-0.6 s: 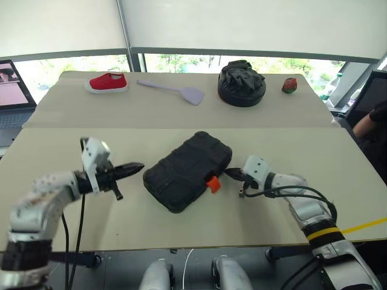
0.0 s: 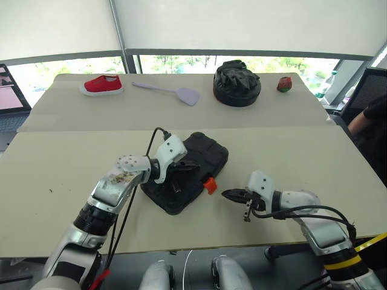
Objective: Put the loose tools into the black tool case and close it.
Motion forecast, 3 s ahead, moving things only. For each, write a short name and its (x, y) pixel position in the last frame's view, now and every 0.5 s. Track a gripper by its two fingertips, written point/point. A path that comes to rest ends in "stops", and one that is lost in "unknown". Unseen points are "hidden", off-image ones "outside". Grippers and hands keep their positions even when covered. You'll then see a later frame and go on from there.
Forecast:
black tool case with orange latch: (184, 173) (185, 173) (184, 173) (184, 172) (181, 172) (175, 172) (172, 172)
left gripper: (200, 164)/(199, 166) (198, 164)/(197, 166) (197, 164)/(196, 166) (198, 163)/(197, 165) (195, 163)/(194, 165) (193, 166)/(192, 168) (192, 166)/(190, 168)
right gripper: (221, 195)/(223, 193) (213, 191)/(215, 189) (210, 187)/(212, 185) (210, 189)/(211, 187) (205, 186)/(207, 185) (199, 184)/(200, 182) (195, 184)/(196, 182)

